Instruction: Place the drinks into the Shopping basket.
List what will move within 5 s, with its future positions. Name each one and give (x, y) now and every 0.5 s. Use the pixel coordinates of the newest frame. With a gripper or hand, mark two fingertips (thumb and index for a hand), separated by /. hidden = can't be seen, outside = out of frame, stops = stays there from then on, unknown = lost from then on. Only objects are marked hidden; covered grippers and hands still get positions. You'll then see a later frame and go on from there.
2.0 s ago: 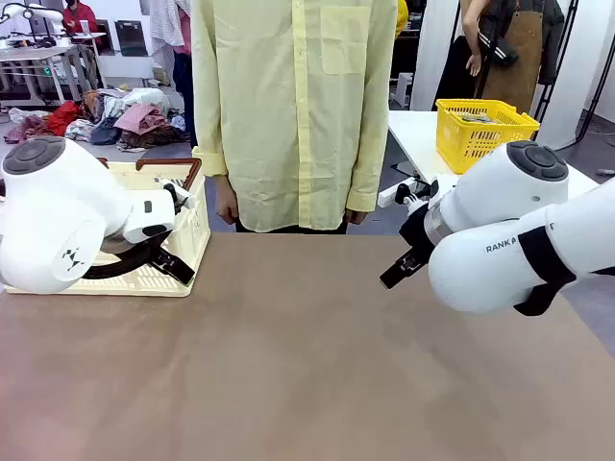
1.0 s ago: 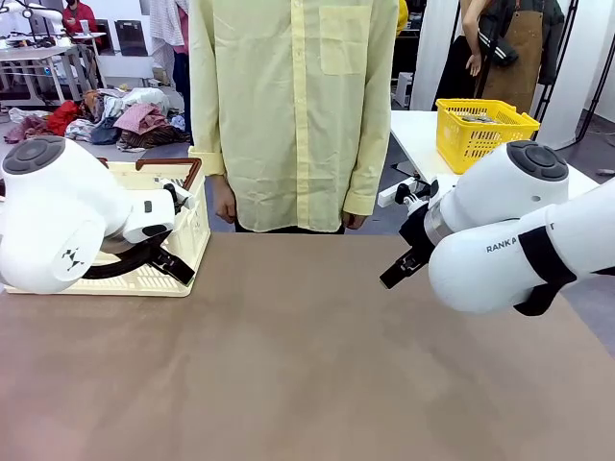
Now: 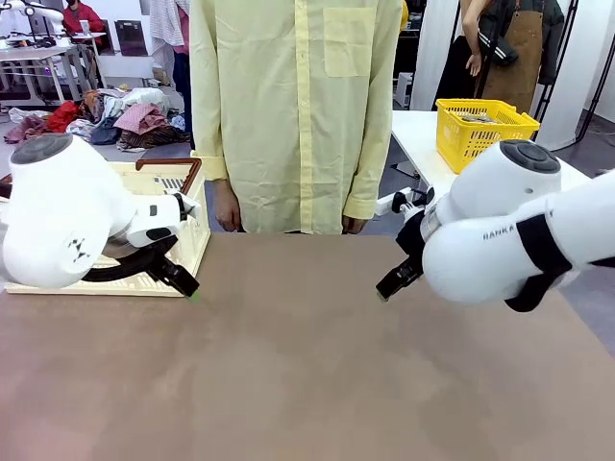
green soda can: (467, 140) (467, 140) (467, 140) (467, 140) (467, 140) (467, 140) (467, 140) (469, 127) (463, 102) (394, 229) (303, 299)
hand on the left: (238, 229)/(233, 231) (241, 230)/(234, 232) (242, 230)/(236, 233) (246, 230)/(239, 234) (259, 230)/(250, 237) (308, 234)/(303, 241) (320, 233)/(313, 241) (305, 233)/(297, 240) (280, 228)/(272, 236) (239, 221)/(234, 225) (229, 213)/(226, 216)
hand on the right: (344, 231)/(351, 233) (345, 231)/(352, 234) (346, 232)/(352, 235) (350, 231)/(356, 234) (364, 223)/(368, 226) (405, 134)/(416, 133) (460, 116)/(471, 115) (463, 109)/(473, 106) (458, 96)/(475, 83) (385, 208)/(409, 215) (299, 265)/(309, 291)
robot's left gripper: (190, 291)/(159, 271) (178, 301)/(155, 297) outside/(4, 208) outside stops
robot's right gripper: (416, 268)/(384, 288) (403, 280)/(375, 273) (519, 245)/(517, 212) outside outside stops

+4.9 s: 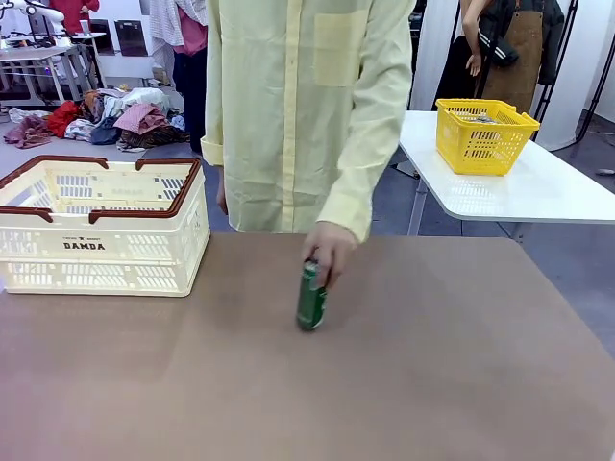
green soda can: (311, 295) (270, 313) stops
hand on the left: (229, 213)/(226, 216) outside (232, 217)/(229, 221) (247, 216)/(243, 220) (255, 215)/(252, 218) (255, 211)/(252, 215) (247, 215)/(241, 218) (243, 214)/(238, 218) outside outside (244, 224)/(238, 228)
hand on the right: (305, 259)/(321, 285) (279, 286)/(263, 314) (386, 245)/(390, 252) (378, 226)/(383, 228) (370, 229)/(377, 232) (377, 230)/(383, 234) (371, 225)/(379, 229) (361, 225)/(368, 228) (351, 225)/(357, 229) stops
robot's left gripper: outside outside outside outside (48, 173)/(39, 214) (228, 260)/(177, 283) (236, 278)/(184, 296) (261, 287)/(201, 305) (294, 283)/(238, 299) (296, 287)/(246, 297) (302, 295)/(253, 301)

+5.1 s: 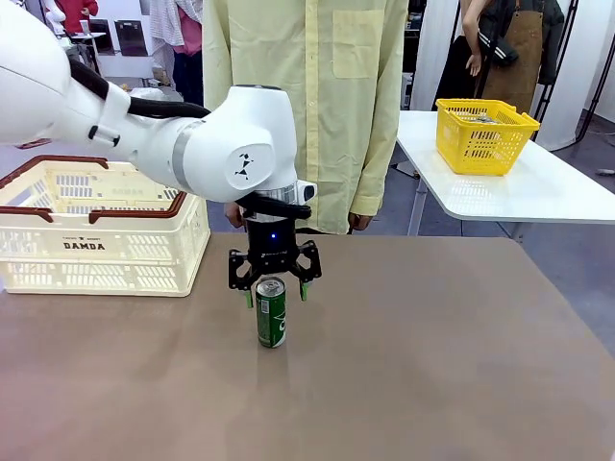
green soda can: (271, 312) (271, 312) (272, 312) (269, 301) (262, 274) (255, 247) (216, 246) (220, 242) (113, 184) (96, 172) (139, 189)
green soda can: (476, 141) (476, 141) (476, 141) (475, 136) (475, 124) (475, 112) (509, 87) (374, 248) (342, 296) (330, 316) (331, 315)
hand on the left: (244, 224)/(238, 228) (247, 224)/(241, 229) (285, 228)/(278, 233) (304, 230)/(297, 235) (295, 229)/(288, 235) (286, 229)/(279, 234) (269, 230)/(260, 235) outside outside outside outside
hand on the right: (349, 227)/(356, 230) (352, 227)/(358, 230) (384, 177)/(394, 177) (415, 139)/(427, 137) (445, 118)/(456, 116) (475, 97)/(485, 96) (496, 78)/(517, 68) (372, 227)/(394, 239) (336, 277)/(364, 291) (321, 296)/(352, 309) (321, 296)/(351, 304)
robot's left gripper: (303, 298)/(254, 304) (304, 304)/(255, 309) (296, 306)/(254, 310) (289, 309)/(259, 311) (290, 301)/(261, 303) (272, 245)/(237, 247) (232, 244)/(194, 245) (237, 240)/(200, 240) (85, 167)/(48, 169) (117, 158)/(87, 161) (149, 187)/(121, 190)

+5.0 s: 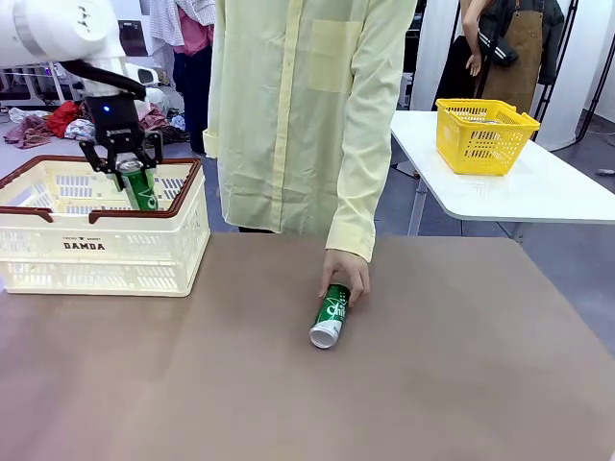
green soda can: (139, 189) (132, 215) (125, 245) (128, 255) (128, 259) stops
green soda can: (331, 315) (328, 314) (339, 314) (389, 314) (399, 314) stops
hand on the left: outside outside outside (225, 204)/(222, 206) (227, 207)/(224, 209) (232, 210)/(229, 213) (247, 216)/(244, 220) (257, 218)/(253, 222) (254, 217)/(250, 221) (245, 214)/(240, 220) (242, 216)/(237, 222)
hand on the right: (321, 296)/(351, 304) (310, 293)/(347, 304) (320, 293)/(356, 303) (367, 295)/(399, 298) (372, 291)/(411, 295) (368, 276)/(409, 283) (370, 227)/(381, 232) (369, 230)/(376, 233) (371, 225)/(378, 229) (356, 222)/(364, 226) (350, 223)/(358, 227)
robot's left gripper: (149, 187)/(121, 190) (143, 213)/(116, 217) (134, 238)/(106, 242) (138, 235)/(107, 241) (146, 228)/(100, 236) (144, 214)/(98, 225) (101, 111)/(53, 136) (25, 177)/(18, 212) outside/(12, 268) outside/(6, 270) outside/(5, 271)

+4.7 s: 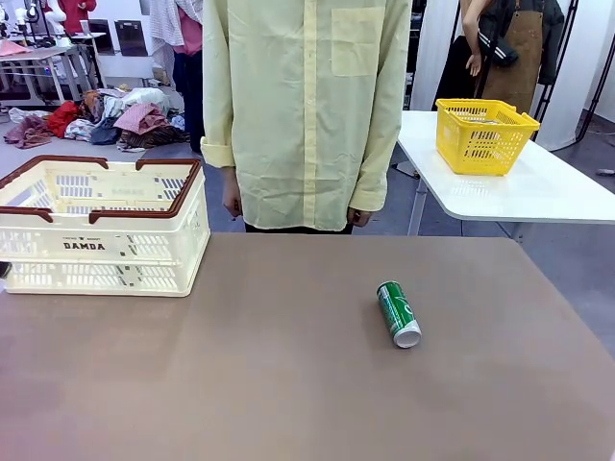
green soda can: (399, 314) (399, 314) (399, 314) (399, 314) (399, 314) (399, 314) (399, 314) (399, 314) (399, 314) (443, 326) (518, 346)
blue drink can: (483, 143) (483, 143) (483, 143) (483, 143) (483, 143) hidden hidden (510, 87) (417, 136) (342, 196) (322, 241)
hand on the left: (241, 213)/(235, 220) (243, 218)/(237, 223) (245, 222)/(239, 226) (254, 225)/(248, 230) (276, 228)/(270, 234) (293, 228)/(287, 236) (288, 229)/(281, 235) (276, 230)/(269, 234) (259, 225)/(253, 230) (246, 220)/(241, 224) (239, 216)/(235, 220)
hand on the right: (349, 221)/(357, 225) (351, 224)/(358, 228) (352, 226)/(359, 230) (357, 220)/(364, 224) (369, 200)/(377, 203) (433, 144)/(444, 147) (474, 119)/(488, 120) (490, 95)/(509, 91) (411, 117)/(431, 124) (342, 171)/(354, 189) (325, 218)/(327, 237)
robot's right gripper: outside outside outside outside/(605, 196) (470, 242)/(430, 240) (456, 249)/(417, 251) (424, 271)/(387, 271) (415, 305)/(377, 303) (414, 313)/(376, 312) (435, 328)/(411, 329) (589, 382)/(564, 376)

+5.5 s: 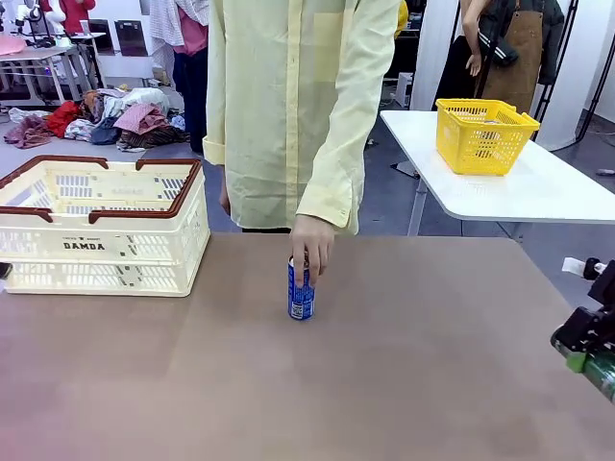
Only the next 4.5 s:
green soda can: (592, 366) (590, 362) (582, 352) (497, 275) (378, 264) (350, 270) (287, 272) (219, 303) (208, 337) (214, 351)
hand on the left: (232, 212)/(229, 216) (240, 218)/(236, 221) (251, 221)/(246, 225) (259, 220)/(254, 225) (259, 220)/(255, 225) (255, 217)/(250, 222) outside outside outside outside
hand on the right: (307, 264)/(299, 286) (345, 237)/(345, 248) (372, 219)/(379, 221) (372, 230)/(379, 233) (377, 231)/(384, 234) (373, 225)/(380, 229) (359, 226)/(367, 229) (352, 223)/(360, 227) (351, 226)/(359, 230) (350, 230)/(357, 233)
robot's right gripper: (590, 383)/(566, 374) (586, 377)/(562, 369) (579, 370)/(556, 362) (509, 292)/(489, 292) (370, 263)/(353, 274) (344, 283)/(328, 296) (299, 277)/(281, 292) (205, 312)/(185, 329) (212, 345)/(197, 362) (212, 351)/(200, 370)

